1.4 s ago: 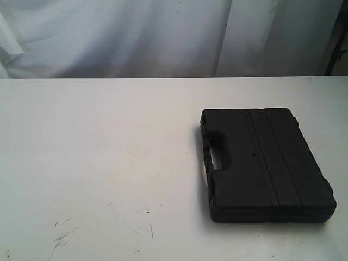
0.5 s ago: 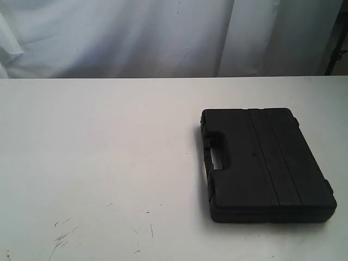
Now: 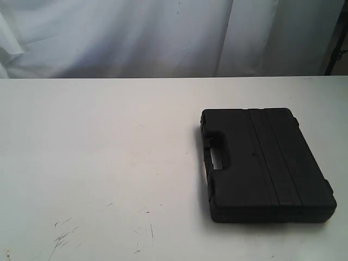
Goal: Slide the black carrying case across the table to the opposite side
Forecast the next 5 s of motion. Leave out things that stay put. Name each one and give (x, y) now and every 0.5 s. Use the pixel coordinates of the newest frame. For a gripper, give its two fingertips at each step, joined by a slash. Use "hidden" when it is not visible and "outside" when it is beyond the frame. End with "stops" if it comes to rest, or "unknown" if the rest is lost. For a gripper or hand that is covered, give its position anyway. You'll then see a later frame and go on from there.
black carrying case: (266, 163) (266, 163) (266, 163) (266, 163) (266, 163) (266, 163) (266, 163) (266, 163) (264, 163) (248, 163) (233, 163)
robot's right gripper: outside outside outside (281, 106)/(281, 106) (223, 118)/(223, 118) (208, 134)/(208, 134) (198, 139)/(216, 139) (196, 148)/(215, 149) (196, 159)/(211, 159) (202, 160)/(210, 160) (174, 160)/(182, 161)

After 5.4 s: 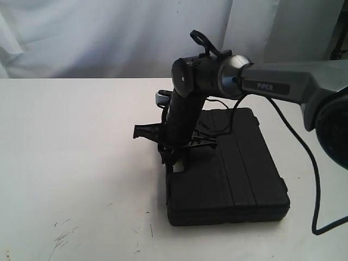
black carrying case: (222, 165) (205, 162) (185, 160) (172, 158) (168, 157) (166, 156) stops
robot's right gripper: (164, 161)/(172, 162) (146, 156)/(153, 158) (128, 151)/(136, 153) (118, 144)/(125, 147) (113, 144)/(120, 147) (113, 145)/(120, 148) (105, 142)/(124, 149) (126, 110)/(135, 112) (175, 116)/(175, 116) (216, 94)/(216, 94) (240, 93)/(240, 93)

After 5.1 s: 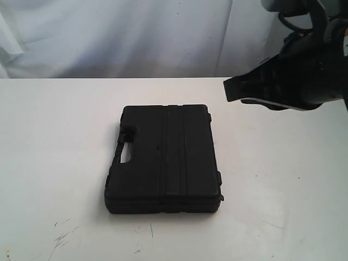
robot's right gripper: (246, 93)/(246, 93) outside outside outside outside outside stops

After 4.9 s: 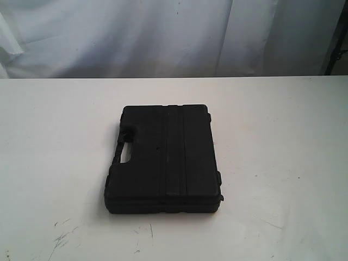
black carrying case: (165, 157) (165, 157) (165, 157) (165, 157) (165, 157) (165, 157) (165, 157) (165, 157) (165, 157) (162, 159) (146, 161)
robot's left gripper: outside outside outside outside (1, 108)/(1, 108) (81, 109)/(81, 109) (105, 138)/(108, 138) (116, 142)/(135, 141) (122, 155)/(140, 155) (128, 157)/(136, 156) (113, 159)/(120, 159)

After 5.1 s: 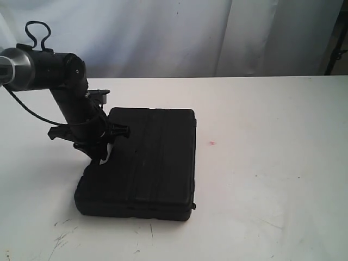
black carrying case: (142, 162) (113, 160) (101, 159) (89, 159) (77, 159) (80, 159) (83, 159) stops
robot's left gripper: (107, 159)/(114, 159) (76, 160)/(83, 160) (49, 157)/(57, 158) (34, 159)/(42, 159) (38, 156)/(46, 157) (40, 155)/(47, 156) (31, 149)/(59, 152) (19, 74)/(19, 74) outside outside outside

